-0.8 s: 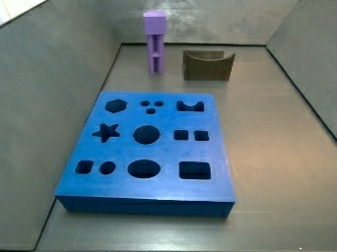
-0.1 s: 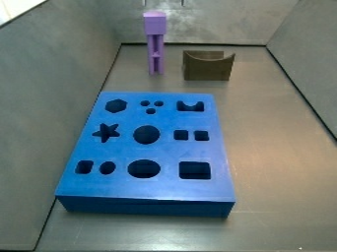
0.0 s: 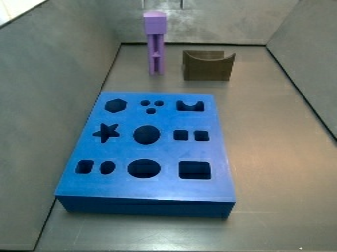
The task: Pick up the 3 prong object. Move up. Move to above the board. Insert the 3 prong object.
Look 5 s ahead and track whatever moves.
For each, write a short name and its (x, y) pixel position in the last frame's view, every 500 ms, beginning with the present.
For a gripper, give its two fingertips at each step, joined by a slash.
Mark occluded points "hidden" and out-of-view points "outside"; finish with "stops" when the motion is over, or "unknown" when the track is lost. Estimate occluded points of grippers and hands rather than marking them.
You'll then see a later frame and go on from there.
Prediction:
purple three-prong peg: (155, 41) (155, 41) (155, 40) (155, 40) (154, 39) (154, 37) (150, 19) (131, 4) (138, 2) (154, 1) (168, 0)
gripper: (181, 9)/(147, 9) (175, 17)/(140, 17) (173, 32)/(141, 31) (165, 32)/(150, 32) (163, 31)/(148, 31) (163, 28)/(148, 28) (159, 7)/(143, 7) outside outside outside outside

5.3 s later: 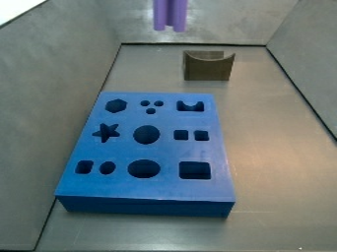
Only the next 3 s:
purple three-prong peg: (171, 0) (166, 6) (158, 17) (143, 45) (148, 61) (147, 68) (147, 84)
gripper: outside outside outside (150, 29)/(136, 21) (153, 54)/(142, 45) (152, 64)/(142, 56) (152, 82)/(143, 73)

